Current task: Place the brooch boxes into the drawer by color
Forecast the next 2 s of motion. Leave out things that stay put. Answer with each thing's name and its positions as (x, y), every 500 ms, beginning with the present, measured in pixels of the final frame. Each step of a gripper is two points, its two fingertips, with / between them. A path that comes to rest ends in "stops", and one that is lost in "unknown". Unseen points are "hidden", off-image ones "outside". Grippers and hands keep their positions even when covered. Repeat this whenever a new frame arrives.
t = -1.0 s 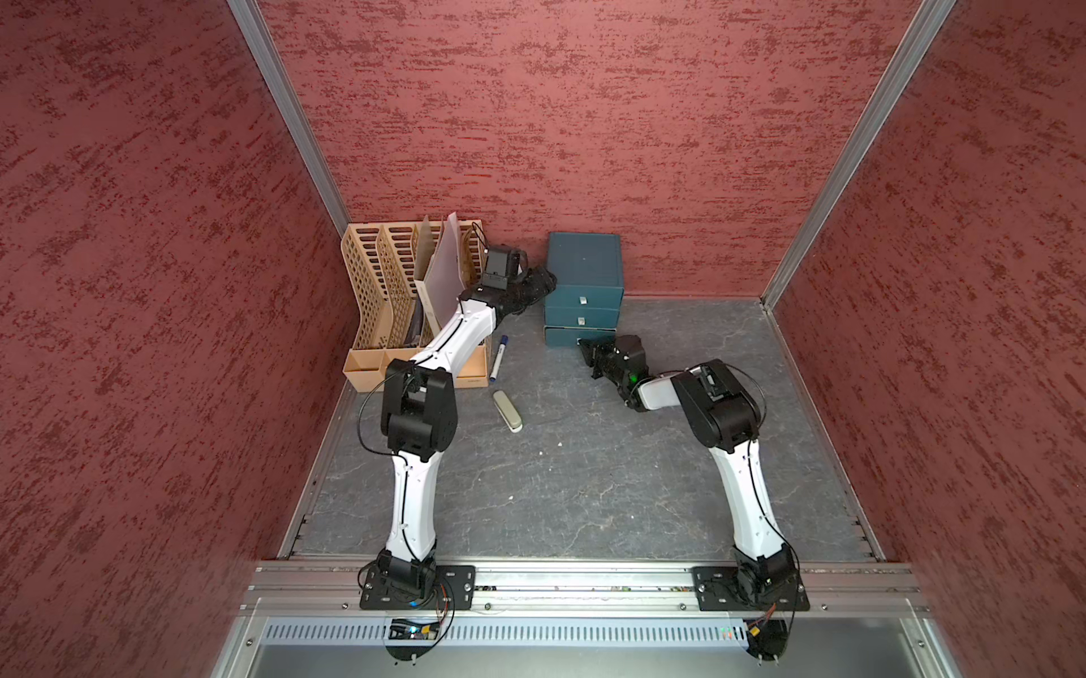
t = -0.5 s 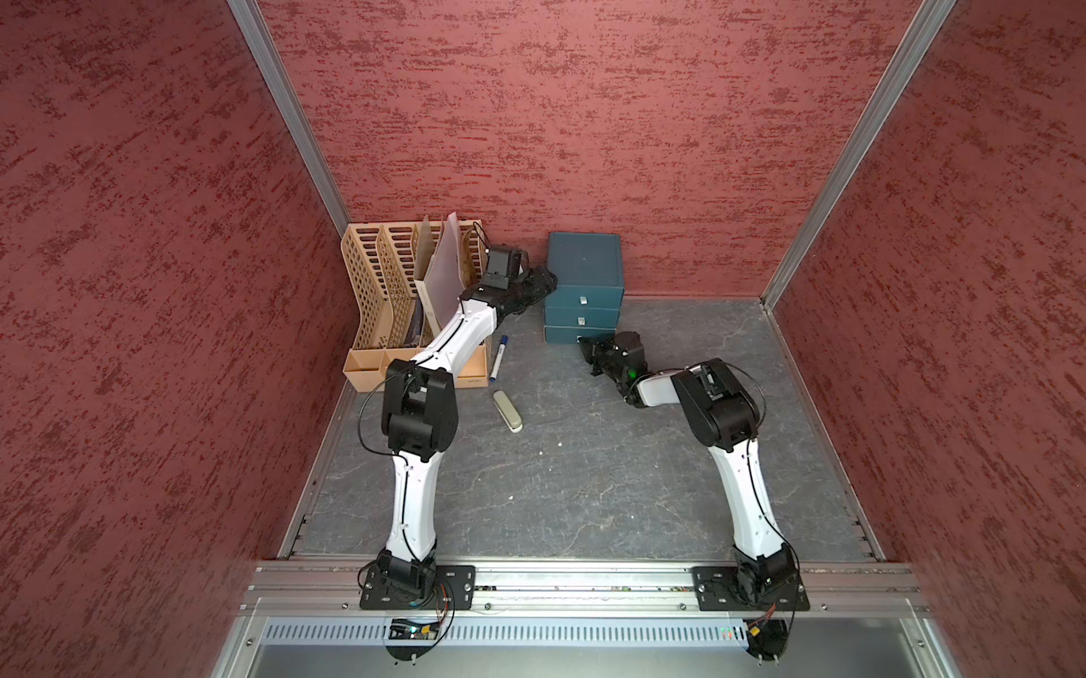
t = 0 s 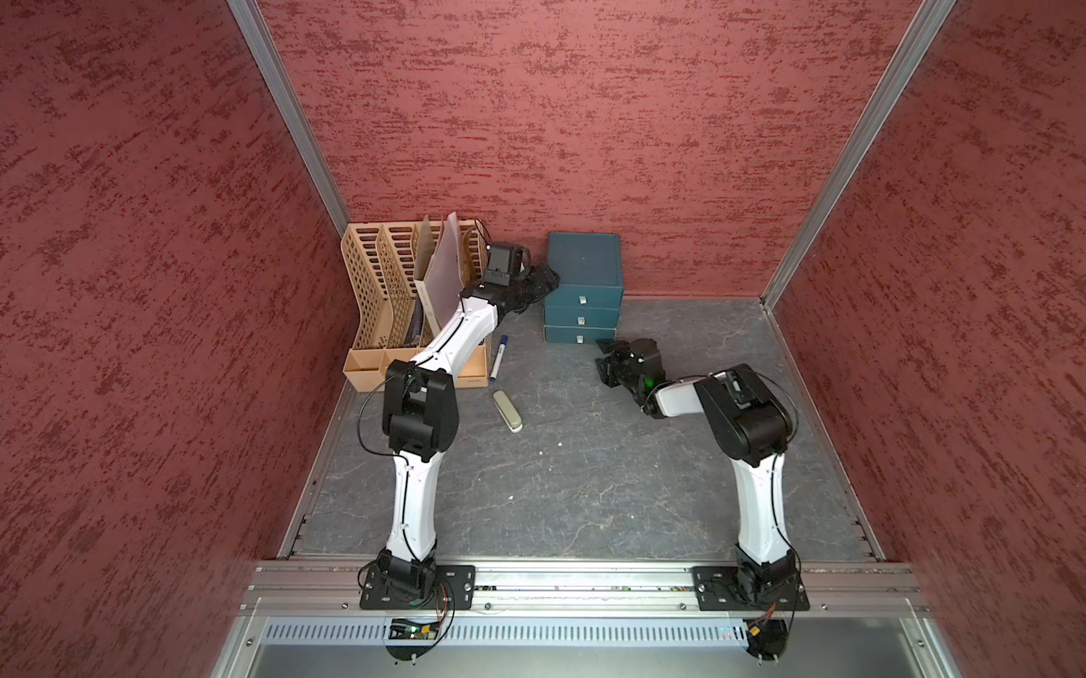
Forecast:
robot's left gripper: (536, 293)/(559, 277) (518, 277)/(548, 255) (442, 363)/(485, 346) (415, 386)/(459, 382) (421, 389)/(461, 385)
robot's right gripper: (599, 341)/(598, 359) (645, 331)/(654, 362) (714, 354)/(758, 369) (698, 384)/(741, 390) (691, 386)/(734, 389)

